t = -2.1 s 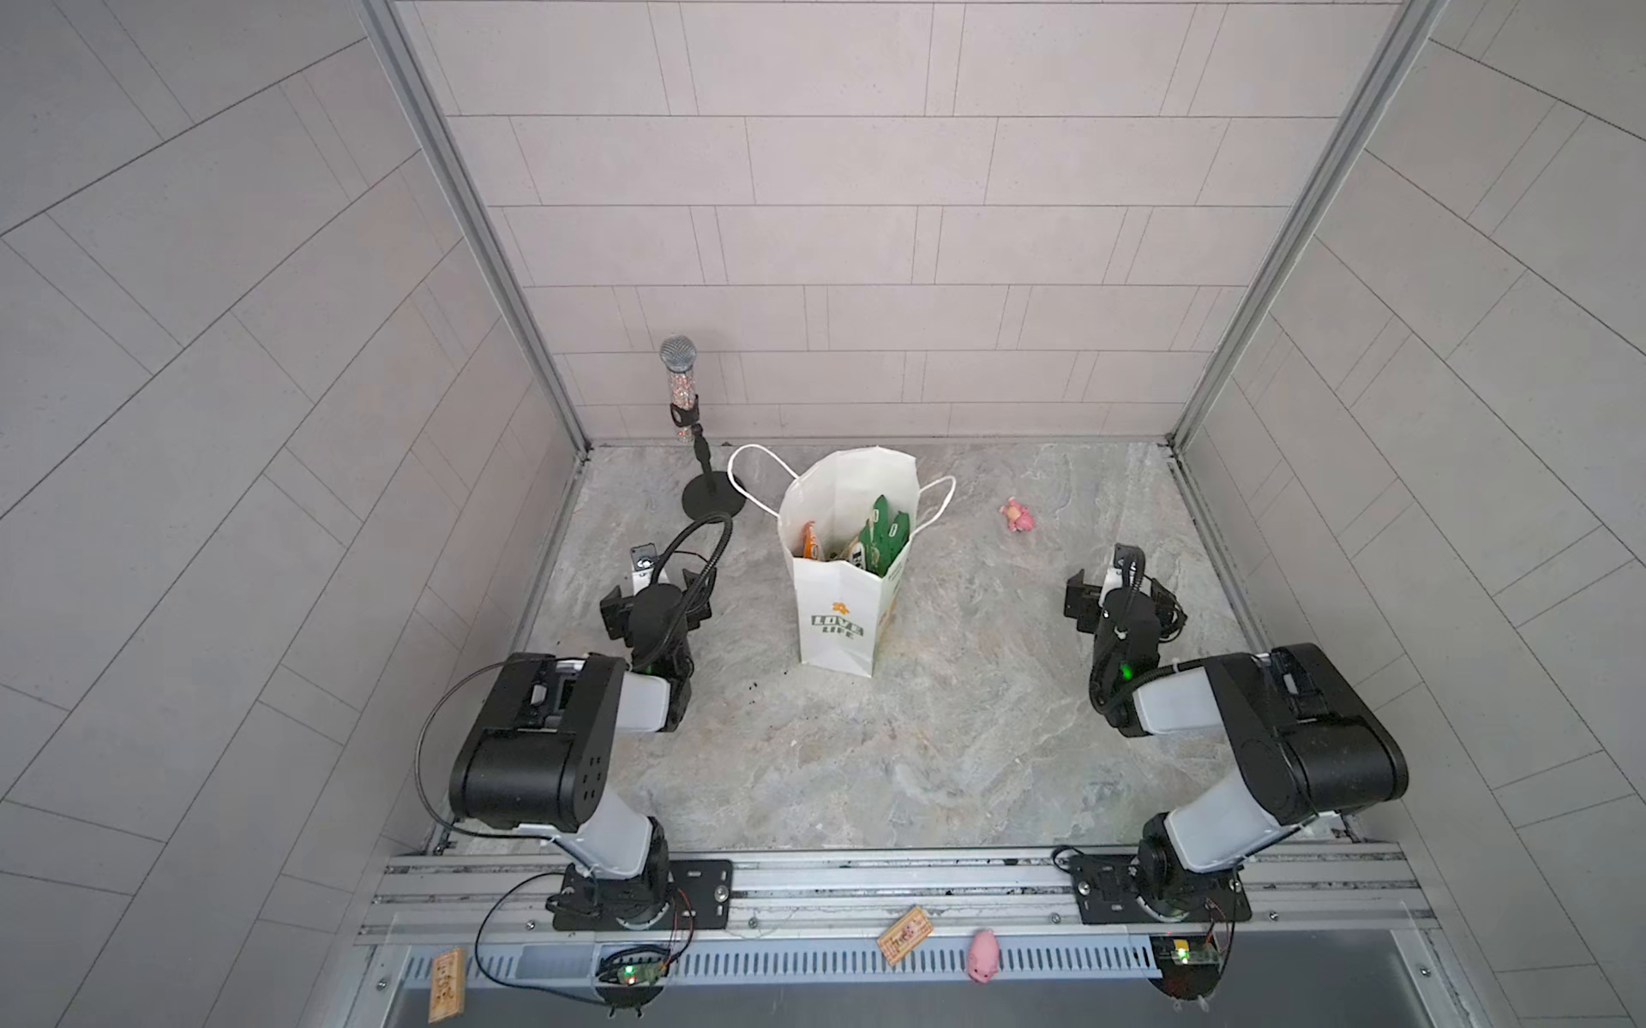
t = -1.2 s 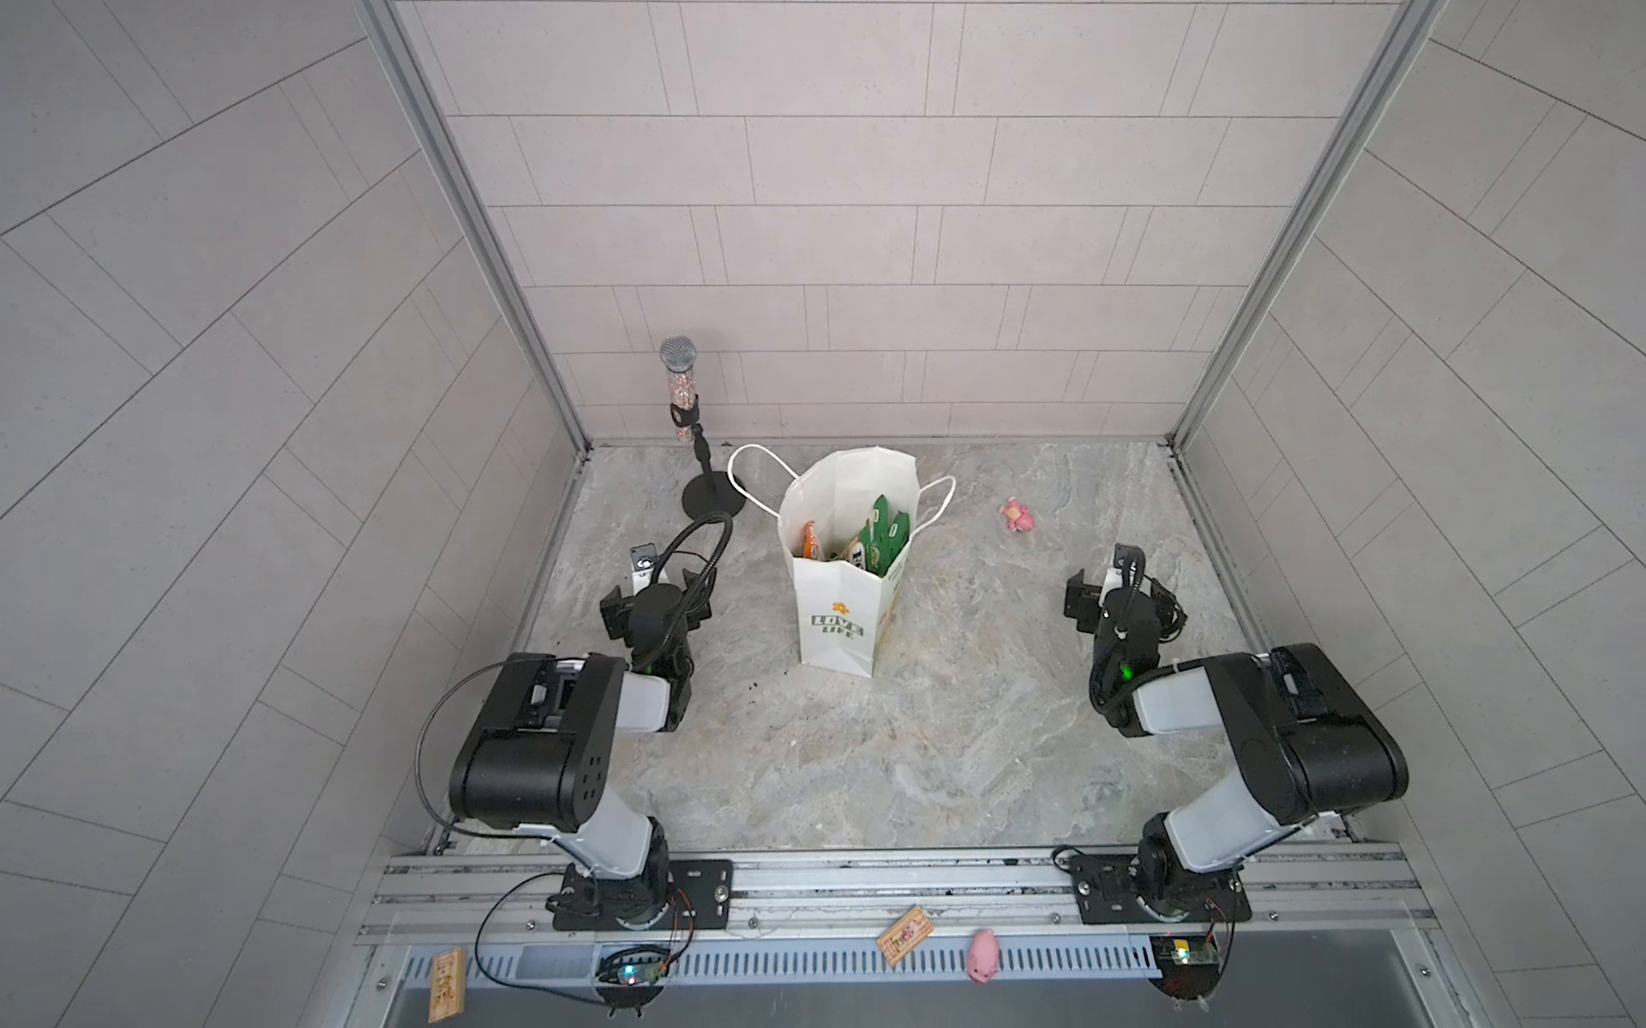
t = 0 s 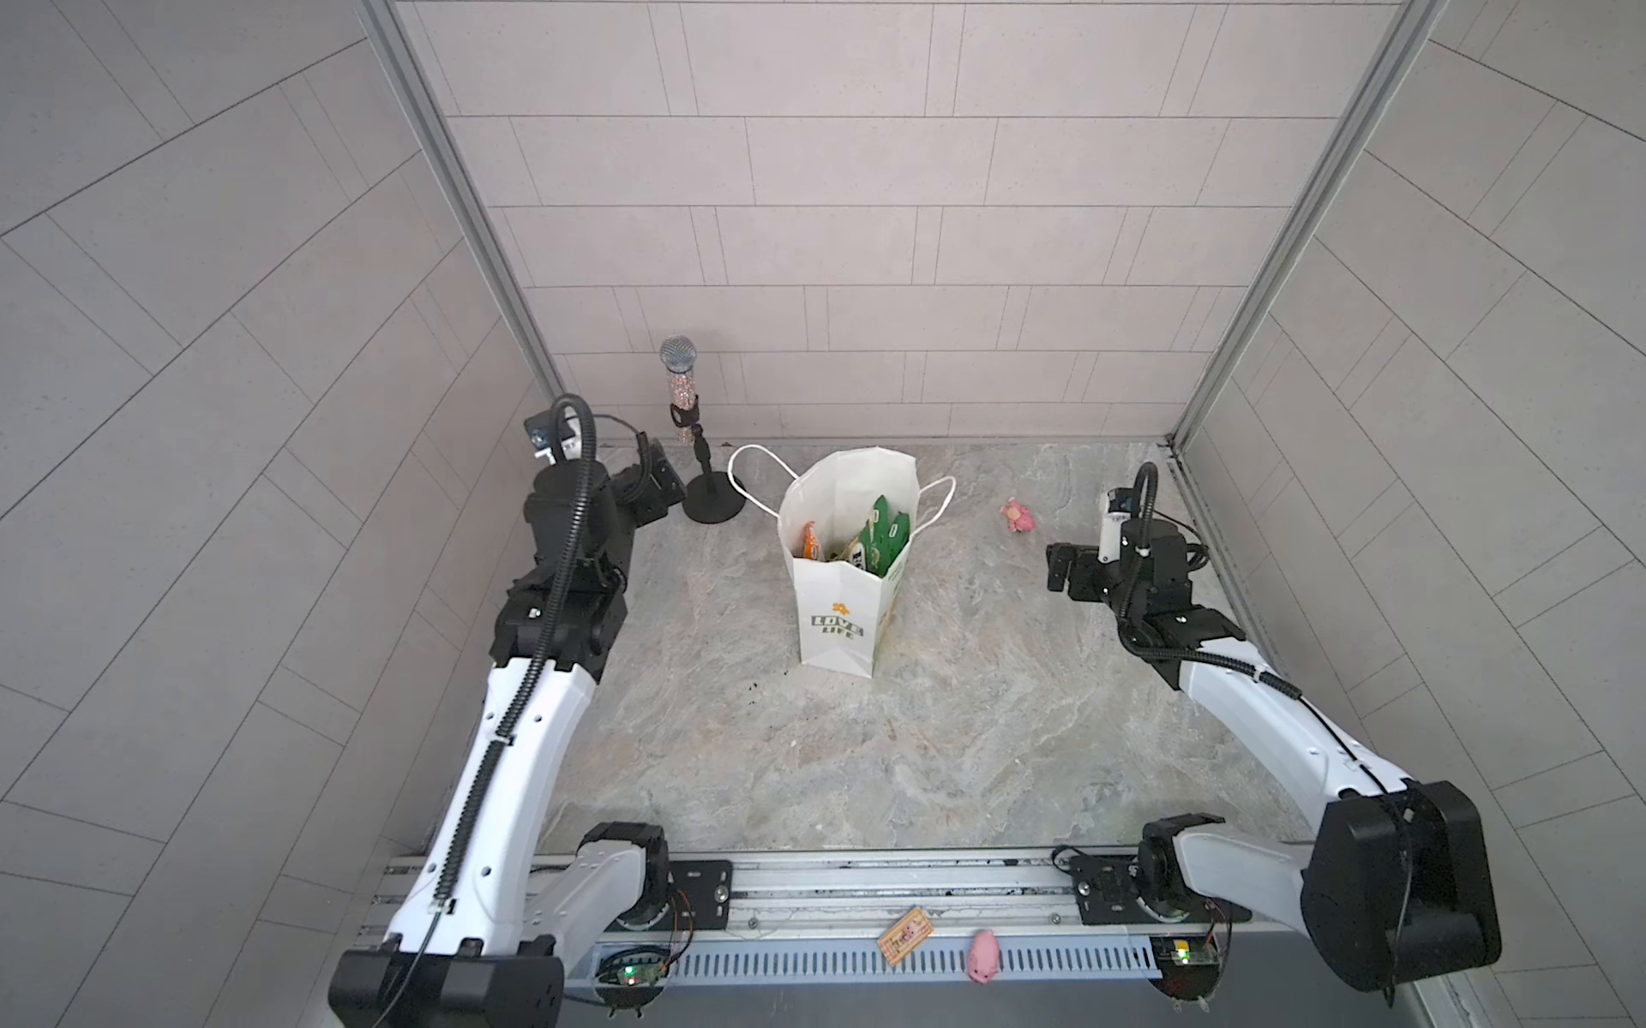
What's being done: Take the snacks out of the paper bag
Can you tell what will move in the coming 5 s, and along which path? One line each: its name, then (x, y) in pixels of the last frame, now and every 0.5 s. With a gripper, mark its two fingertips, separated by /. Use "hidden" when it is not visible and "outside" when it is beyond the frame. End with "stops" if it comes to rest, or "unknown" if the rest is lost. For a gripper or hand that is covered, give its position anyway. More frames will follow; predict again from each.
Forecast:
white paper bag: (846, 558) (845, 558) (844, 558) (839, 558) (815, 555) (812, 554) (835, 574) (874, 620) (870, 620) (864, 621) (854, 625)
green and yellow candy packet: (887, 545) (886, 545) (885, 545) (879, 548) (850, 558) (843, 559) (861, 576) (888, 610) (887, 610) (879, 611) (869, 614)
orange candy packet: (810, 553) (809, 552) (808, 551) (802, 549) (776, 546) (775, 549) (792, 560) hidden hidden hidden hidden
green and yellow candy packet: (872, 553) (871, 553) (870, 553) (863, 555) (832, 564) (823, 564) (831, 571) hidden hidden hidden hidden
dark green candy packet: (851, 560) (850, 560) (849, 560) (842, 562) (809, 566) (803, 563) (815, 568) hidden hidden hidden hidden
left gripper: (648, 439)/(666, 452) (684, 444)/(698, 460) (720, 449)/(730, 467) (750, 450)/(757, 468) (757, 439)/(759, 449) (796, 464)/(798, 473) (861, 506)/(863, 516) (899, 529)/(899, 536) (892, 534)/(892, 543) (877, 536)/(877, 546) (864, 537)/(864, 547)
right gripper: (1049, 550)/(1049, 583) (1010, 560)/(1009, 586) (970, 570)/(968, 589) (926, 580)/(924, 593) (867, 588)/(864, 598) (895, 583)/(892, 594) (977, 575)/(975, 588) (984, 572)/(987, 585) (937, 626)/(938, 638) (901, 637)/(901, 657) (869, 625)/(867, 655)

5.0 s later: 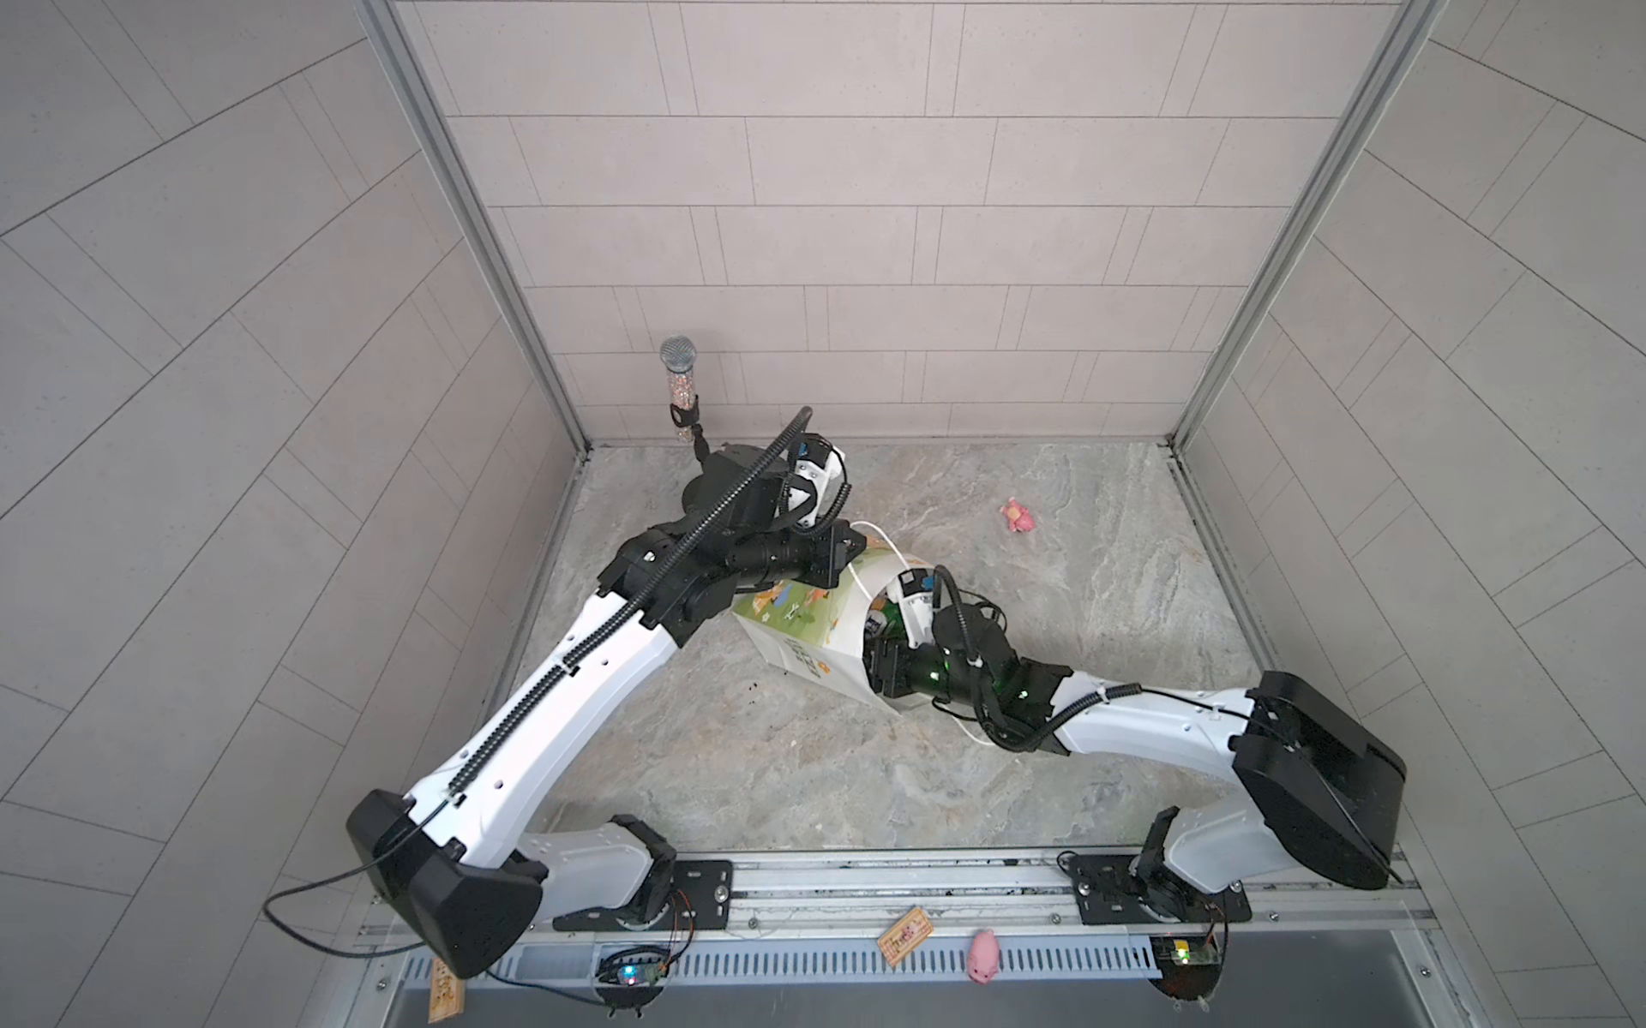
green and yellow candy packet: (869, 614) (869, 612) (869, 612) (867, 613) (876, 621) (910, 627) (949, 614) (1023, 570) (1053, 532) (1004, 540) (991, 559)
right gripper: (869, 625)/(867, 655) (895, 631)/(892, 646) (892, 625)/(890, 637) (883, 621)/(880, 631) (902, 615)/(899, 625) (933, 603)/(930, 611) (958, 586)/(956, 593) (1021, 542)/(1019, 550) (1056, 504)/(1054, 512) (1011, 513)/(1008, 521) (1004, 540)/(1001, 547)

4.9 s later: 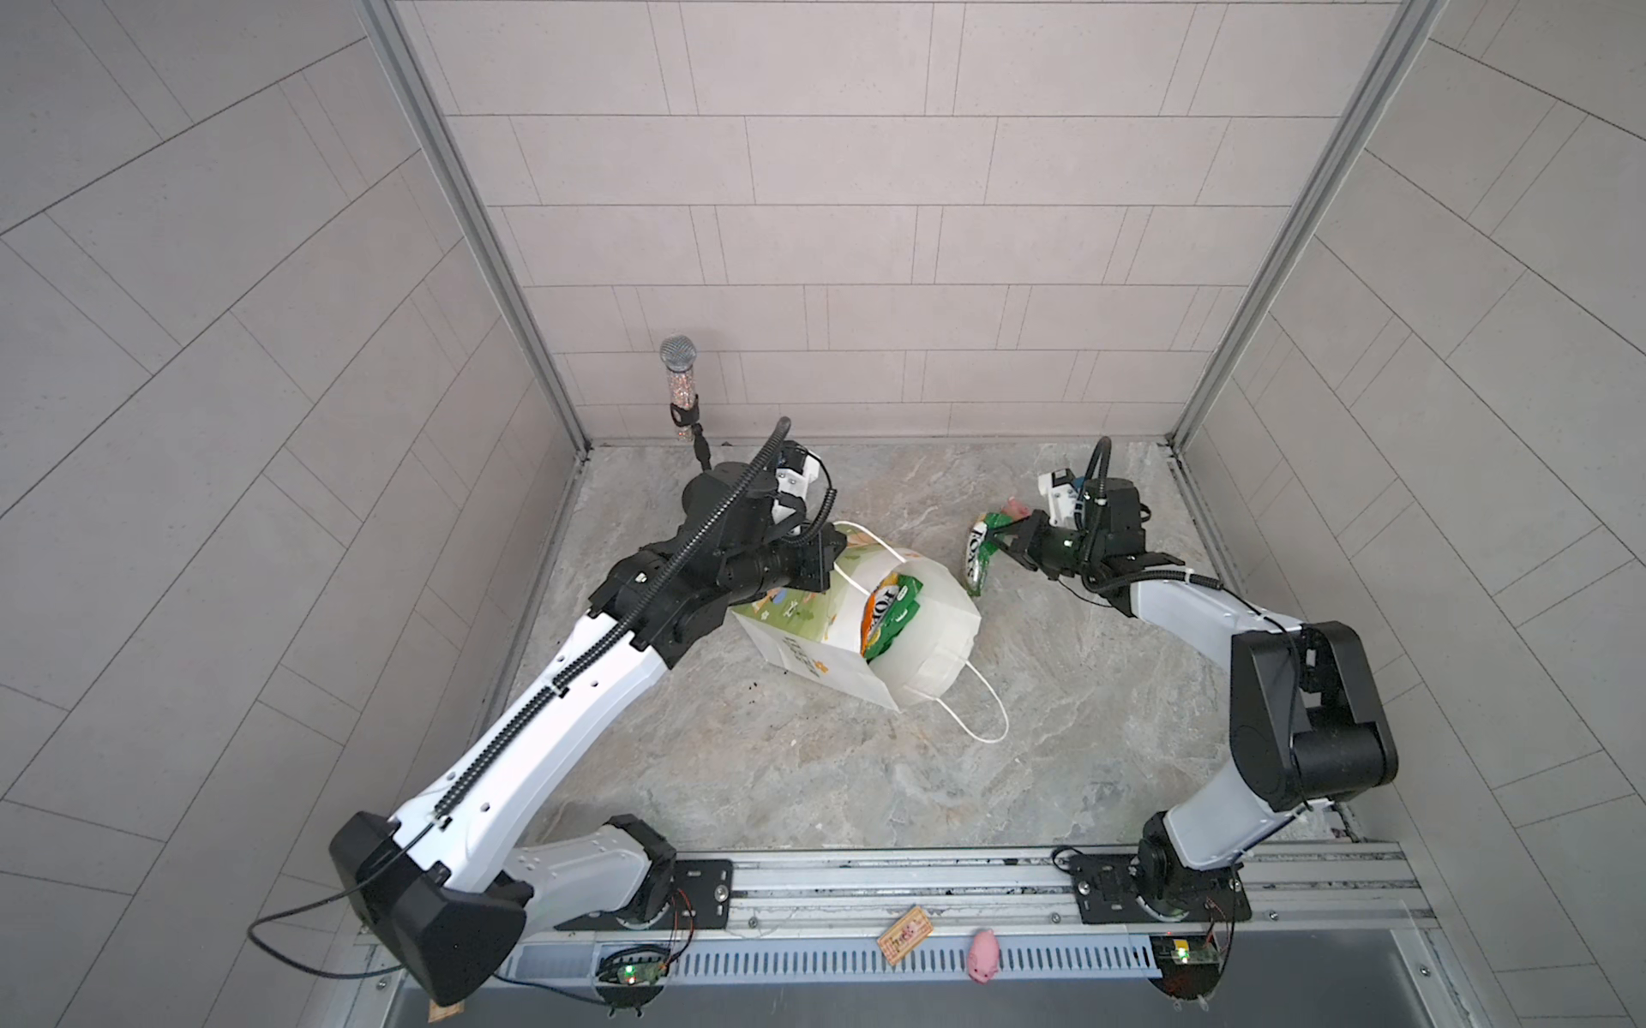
green and yellow candy packet: (985, 550) (1016, 594) stops
right gripper: (990, 529)/(988, 537) (1060, 581)/(1057, 589) (1047, 586)/(1046, 594) (1045, 579)/(1044, 590) (1030, 574)/(1028, 588) (981, 590)/(981, 605) (914, 618)/(914, 633) (875, 622)/(873, 639) (866, 618)/(863, 639) stops

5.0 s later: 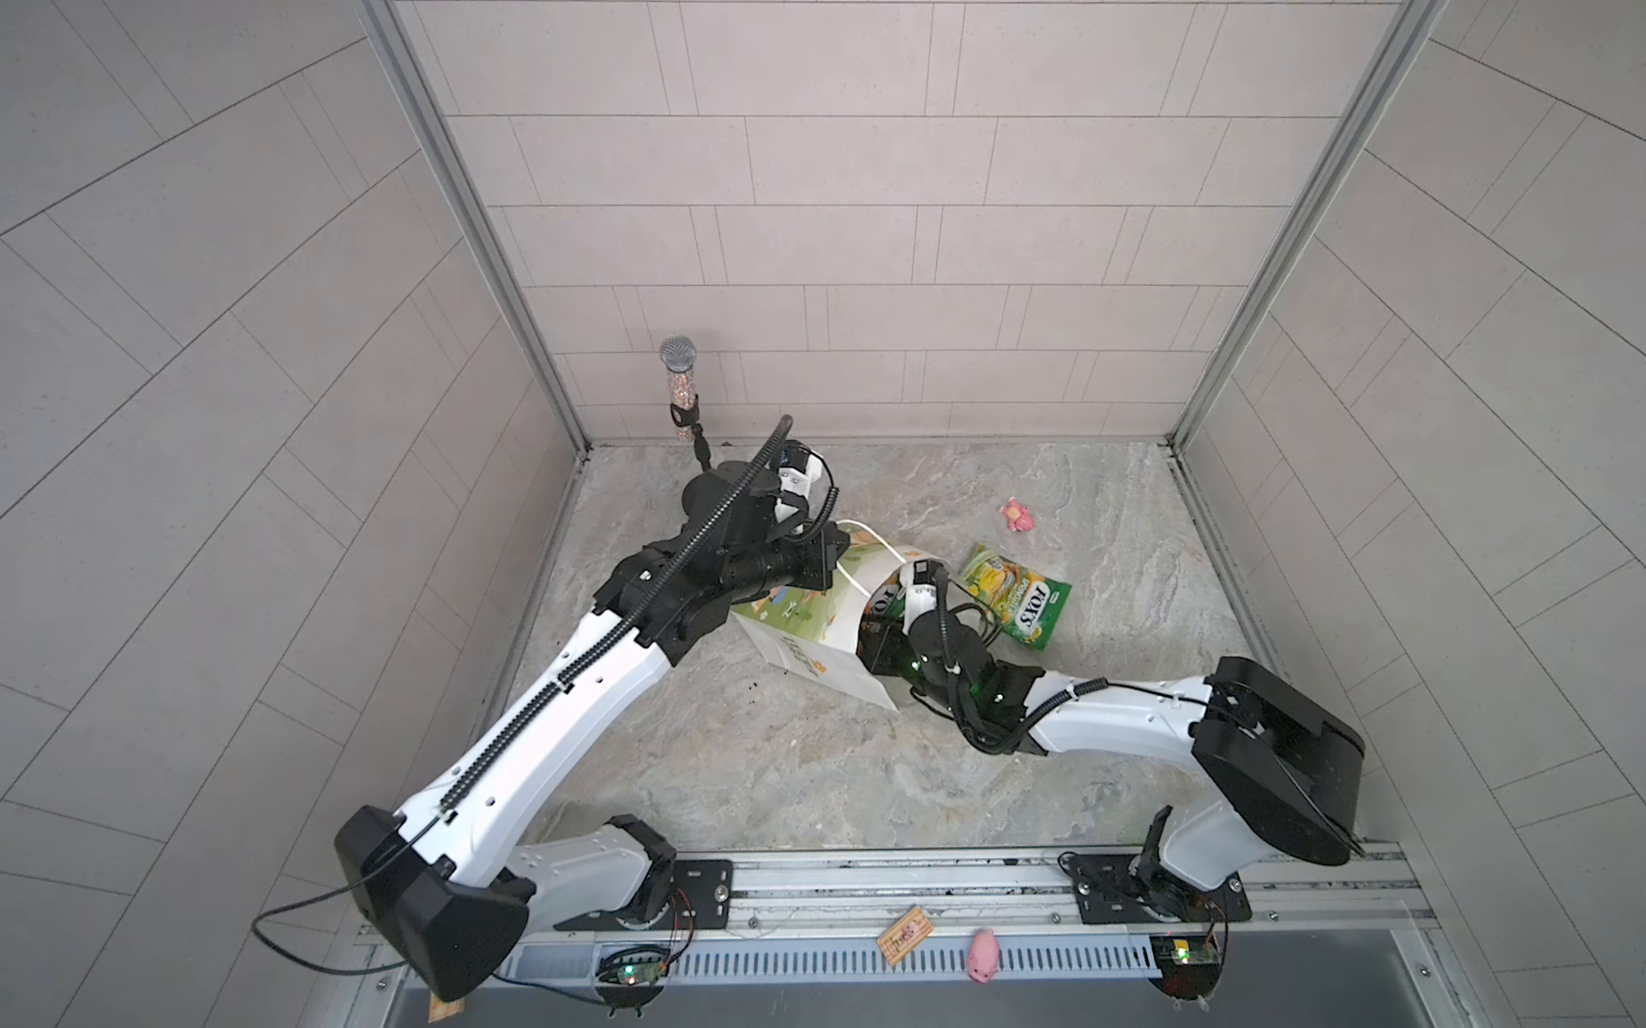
orange candy packet: (859, 612) (867, 622) (905, 619) (962, 601) (1054, 578) (1059, 638) (1031, 667) (991, 685) (1003, 700) (1013, 707) (1016, 709)
right gripper: (862, 625)/(859, 637) (892, 612)/(890, 622) (941, 599)/(939, 607) (990, 573)/(988, 581) (1070, 555)/(1067, 563) (1078, 613)/(1076, 621) (1041, 638)/(1038, 646) (1008, 649)/(1005, 657) (1037, 670)/(1037, 680) (1054, 672)/(1054, 691) (1054, 656)/(1052, 677)

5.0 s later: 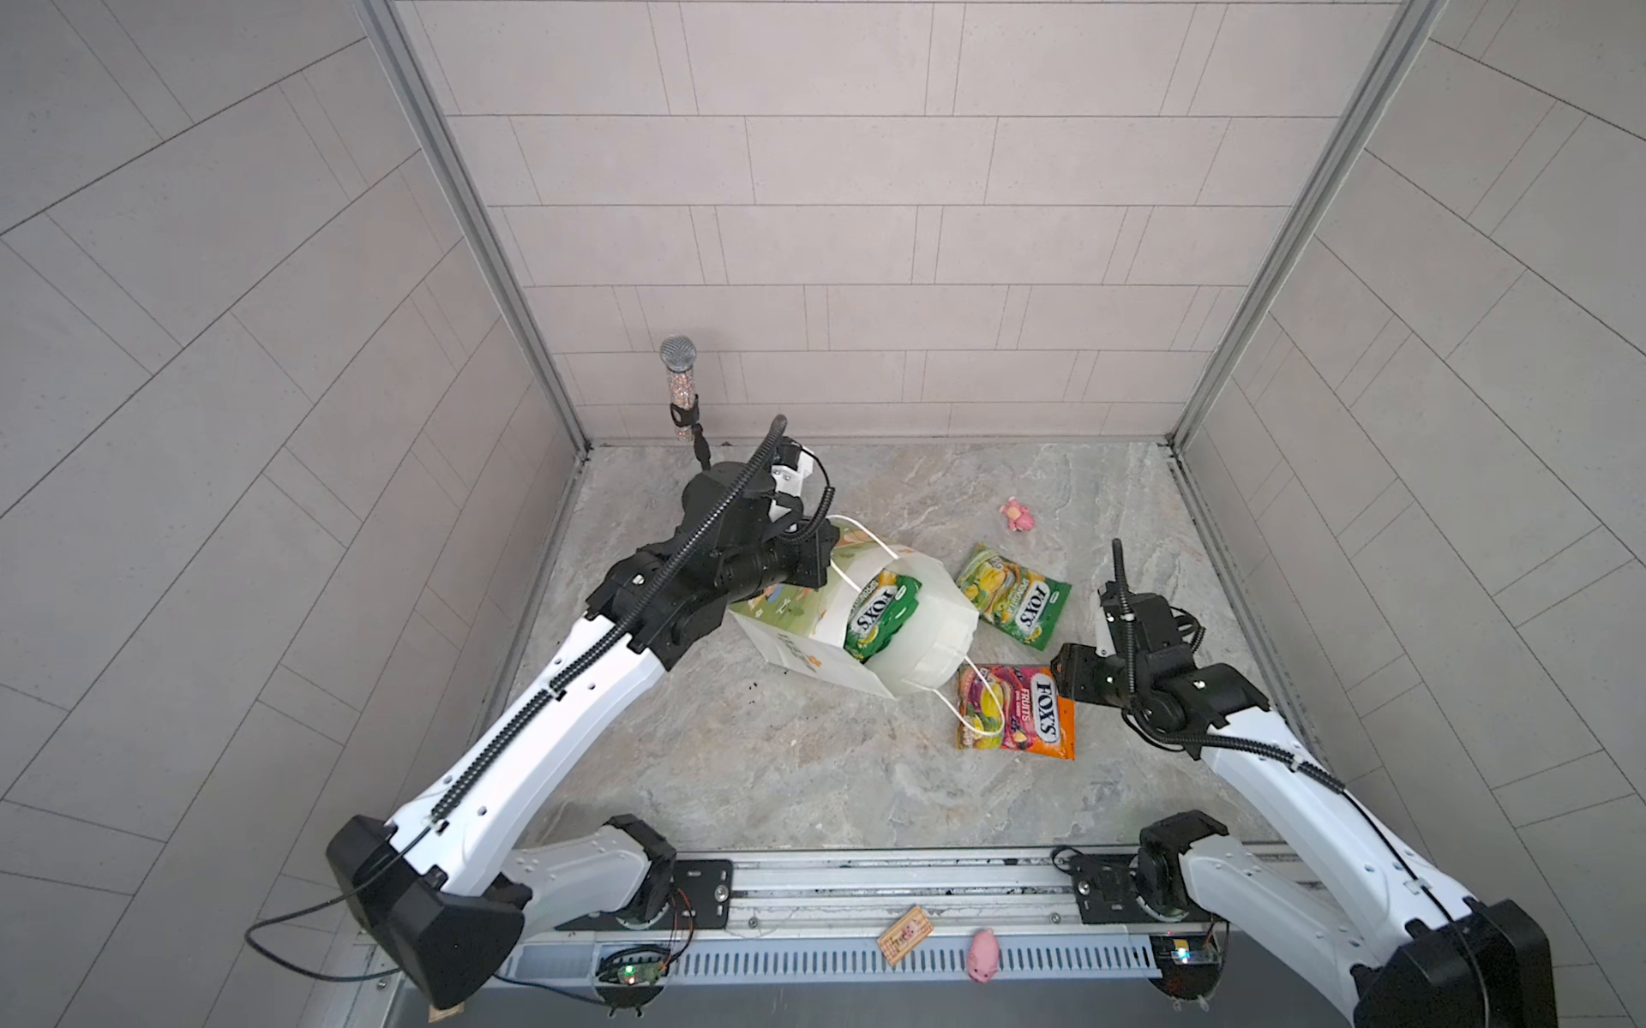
right gripper: (1054, 655)/(1052, 676) (977, 614)/(977, 630) (907, 647)/(906, 664) (865, 665)/(861, 686) (860, 669)/(853, 689) (876, 644)/(868, 662) (873, 636)/(864, 656) (869, 629)/(859, 649) (871, 617)/(862, 638) (873, 606)/(866, 627) (894, 602)/(886, 620)

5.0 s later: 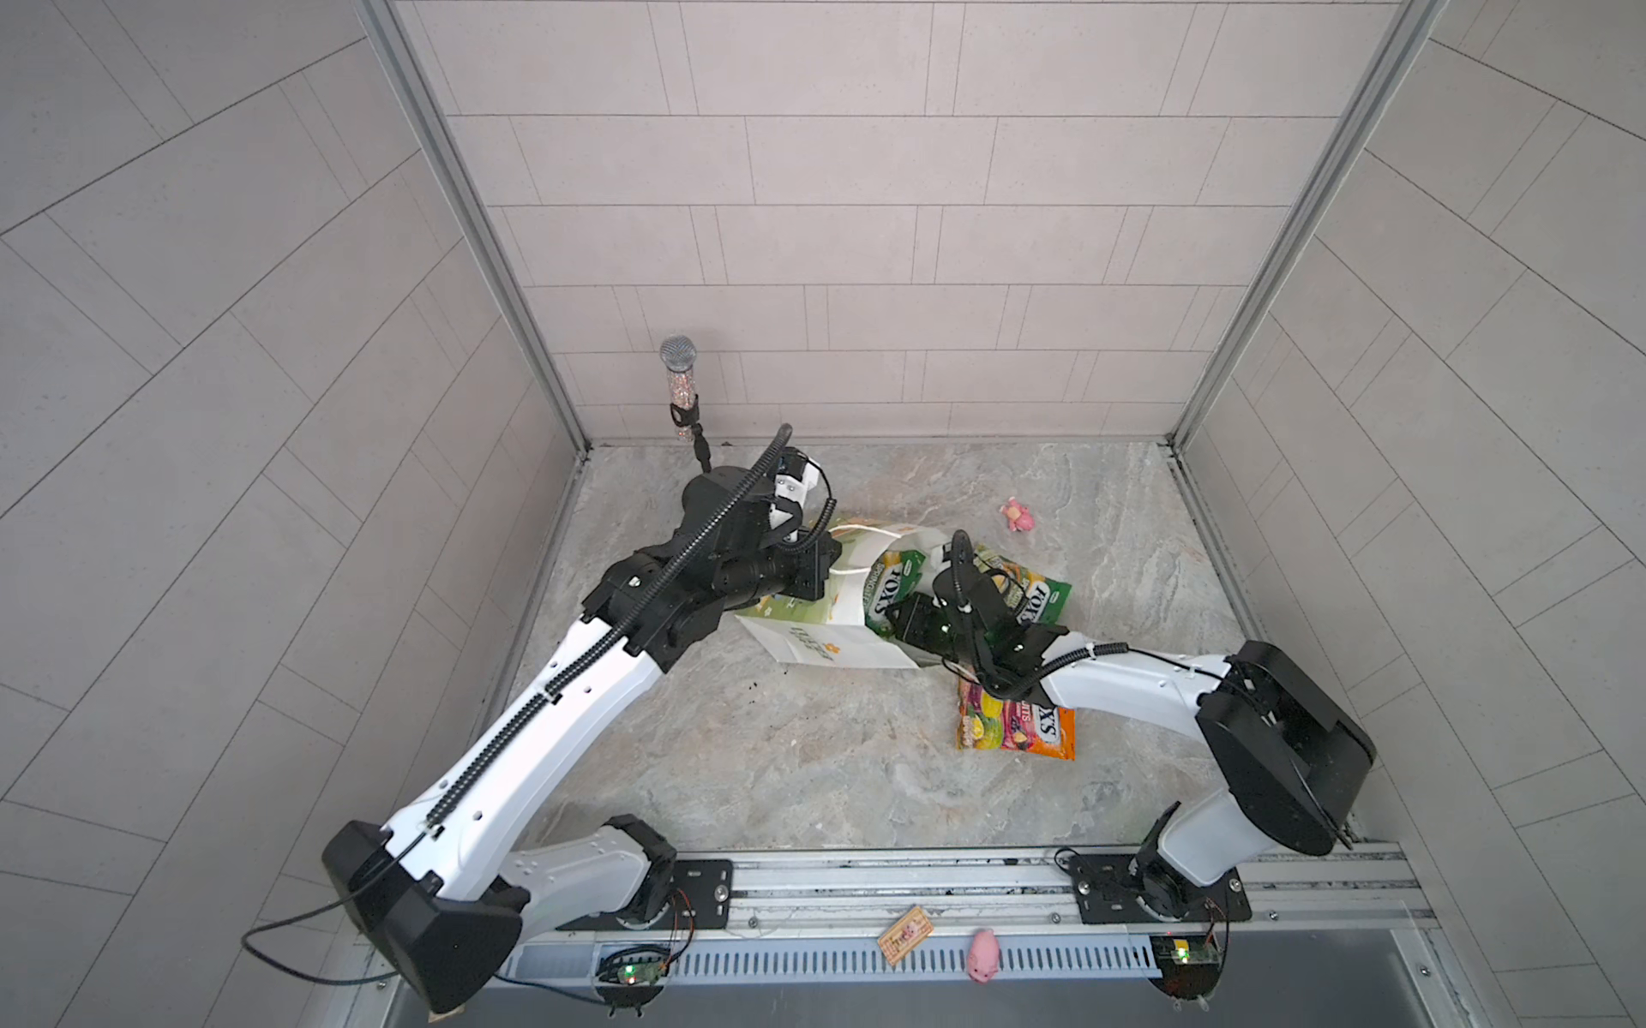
white paper bag: (846, 599) (838, 601) (828, 632) (836, 621) (845, 609) stops
green and yellow candy packet: (882, 589) (869, 594) (859, 614) (880, 601) (901, 589) (947, 582) (1046, 551) (1103, 580) (1106, 599) (1111, 626) (1096, 614)
right gripper: (895, 601)/(887, 619) (877, 604)/(869, 622) (862, 619)/(859, 630) (895, 605)/(893, 614) (929, 591)/(927, 599) (958, 565)/(955, 572) (1042, 541)/(1040, 549) (1104, 570)/(1102, 580) (1119, 587)/(1116, 597) (1123, 606)/(1120, 616) (1093, 601)/(1090, 609)

